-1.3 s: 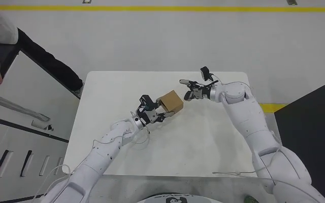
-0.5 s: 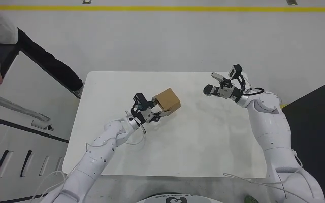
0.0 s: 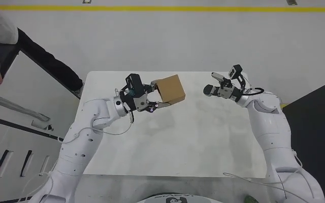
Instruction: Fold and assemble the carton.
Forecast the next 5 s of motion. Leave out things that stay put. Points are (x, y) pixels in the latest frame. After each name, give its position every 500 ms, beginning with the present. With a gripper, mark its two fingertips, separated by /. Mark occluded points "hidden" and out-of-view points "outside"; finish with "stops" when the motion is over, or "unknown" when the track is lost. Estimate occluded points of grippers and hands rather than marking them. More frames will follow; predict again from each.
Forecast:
brown cardboard carton: (171, 90) (168, 92) (165, 94) (163, 93) (161, 82) (162, 78) (168, 71) (167, 71) (155, 67) (143, 57) (130, 50)
robot's left gripper: (163, 82)/(171, 103) (165, 81)/(173, 103) (158, 81)/(163, 109) (156, 84)/(161, 112) (153, 67)/(160, 101) (154, 66)/(162, 102) (165, 61)/(172, 100) (155, 62)/(166, 89) (143, 55)/(149, 64) (141, 63)/(140, 67) (135, 67)/(104, 42)

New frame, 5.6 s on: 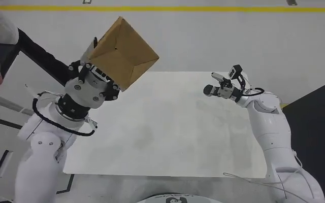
brown cardboard carton: (123, 54) (119, 51) (108, 41) (104, 40) (117, 57) (137, 79) (147, 99) (143, 113) (128, 113) (130, 118) (119, 124)
robot's left gripper: (136, 72)/(99, 41) (134, 73)/(97, 41) (125, 66)/(97, 41) (117, 64)/(96, 40) (122, 74)/(94, 41) (146, 95)/(116, 63) (150, 110)/(130, 94) (150, 112)/(133, 109) (144, 119)/(100, 115) (143, 123)/(99, 117) (135, 132)/(84, 122)

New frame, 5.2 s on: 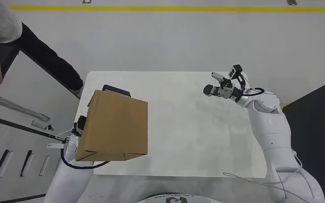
brown cardboard carton: (114, 127) (151, 124) (156, 117) (161, 102) (164, 95) (165, 87) (153, 77) (146, 80) (142, 82) (137, 81) (132, 79)
robot's left gripper: (135, 132)/(85, 123) (157, 123)/(129, 121) (159, 114)/(143, 116) (161, 92)/(151, 112) (159, 84)/(159, 112) (164, 79)/(166, 111) (144, 60)/(153, 90) (138, 74)/(144, 96) (138, 82)/(142, 96) (126, 78)/(135, 80) (123, 84)/(134, 82)

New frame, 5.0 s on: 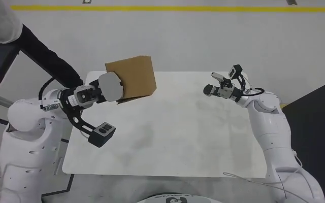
brown cardboard carton: (132, 79) (135, 80) (137, 81) (145, 90) (158, 107) (165, 113) (170, 117) (173, 119) (172, 119) (171, 118) (170, 117)
robot's left gripper: (123, 84)/(134, 82) (120, 70)/(135, 90) (130, 70)/(139, 96) (136, 73)/(142, 100) (155, 97)/(156, 120) (159, 101)/(159, 123) (167, 110)/(166, 129) (169, 110)/(169, 127) (168, 112)/(169, 128) (167, 110)/(168, 126) (166, 109)/(168, 125)

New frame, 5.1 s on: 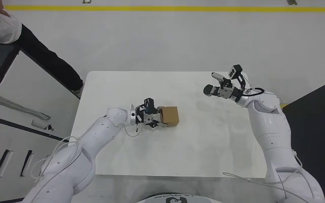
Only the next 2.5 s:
robot's left gripper: (166, 109)/(167, 125) (160, 104)/(163, 129) (147, 99)/(152, 124) (136, 94)/(143, 121) (125, 97)/(132, 128) (125, 97)/(132, 128)

